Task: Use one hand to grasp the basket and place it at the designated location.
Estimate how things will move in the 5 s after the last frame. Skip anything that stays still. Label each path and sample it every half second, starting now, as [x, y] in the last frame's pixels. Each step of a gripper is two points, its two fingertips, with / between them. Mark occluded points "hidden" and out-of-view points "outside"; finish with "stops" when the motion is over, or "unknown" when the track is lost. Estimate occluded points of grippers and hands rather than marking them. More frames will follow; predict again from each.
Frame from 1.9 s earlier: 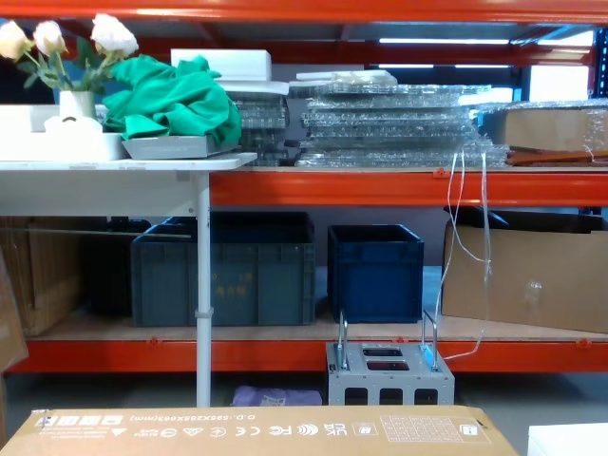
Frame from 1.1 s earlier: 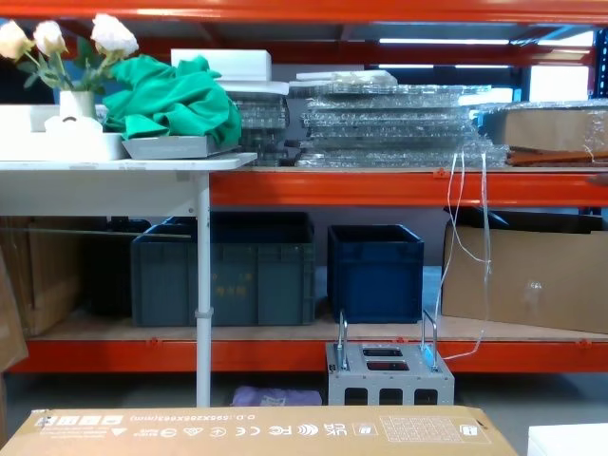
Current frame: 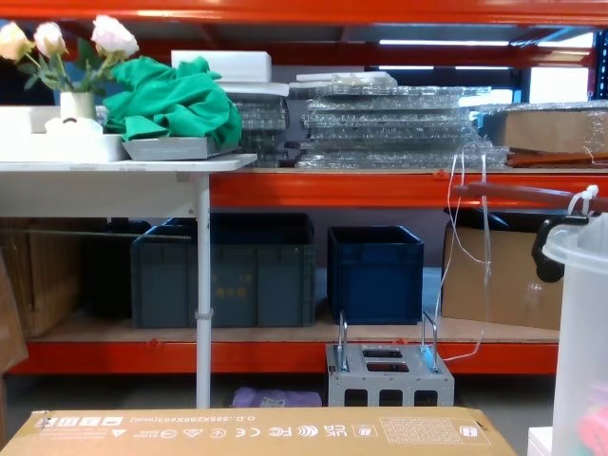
clear plastic basket with red bar handle: [583, 329] [569, 339] [549, 353] [522, 373] [469, 383] [421, 394] [387, 408] [381, 417] [381, 425] [382, 433] [397, 440]
black two-finger gripper: outside outside outside outside outside [558, 400]/[586, 414] [517, 442]/[543, 449] [510, 452]/[535, 454] [512, 454]/[536, 454] [513, 454]/[537, 454] [497, 454]/[550, 454]

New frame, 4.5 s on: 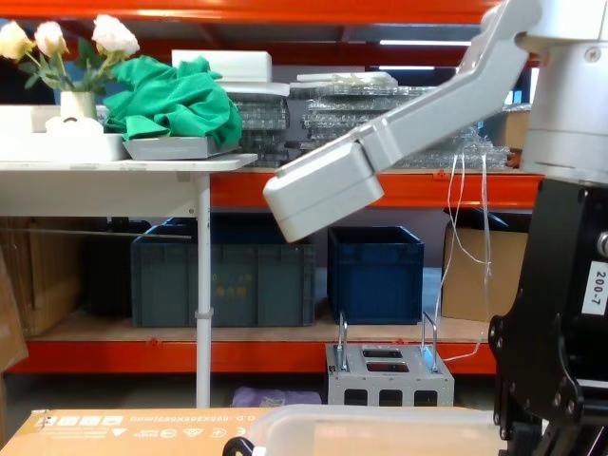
clear plastic basket with red bar handle: [382, 433] [397, 440] [409, 445] [416, 445] [423, 445] [423, 445] [420, 445] [416, 445] [412, 445] [408, 445] [405, 445]
black two-finger gripper: [513, 454]/[537, 454] [497, 454]/[550, 454] [489, 444]/[561, 454] [509, 383]/[568, 445] [519, 344]/[586, 409] [516, 339]/[585, 405] [507, 369]/[574, 421] [496, 415]/[562, 443] [489, 444]/[551, 454] [487, 449]/[543, 454] [485, 454]/[534, 454]

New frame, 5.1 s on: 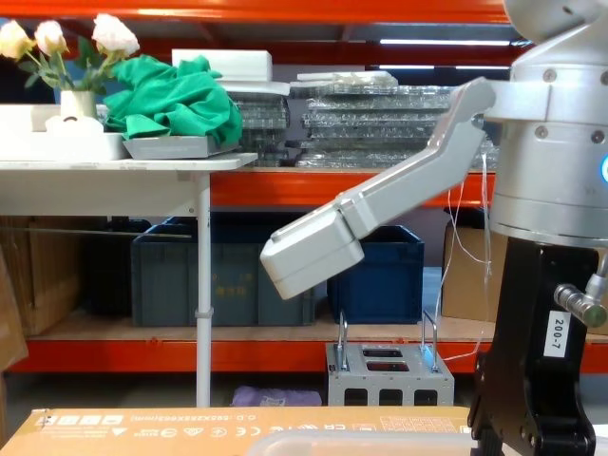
clear plastic basket with red bar handle: [404, 445] [404, 445] [400, 443] [394, 441] [394, 435] [413, 416] [444, 390] [468, 370] [490, 352] [517, 334] [545, 318]
black two-finger gripper: [485, 454]/[532, 454] [491, 454]/[524, 454] [494, 454]/[518, 454] [494, 454]/[515, 454] [503, 454]/[523, 454] [513, 443]/[529, 454] [538, 376]/[550, 392] [561, 319]/[569, 334] [587, 275]/[590, 288] [606, 255]/[606, 268] outside

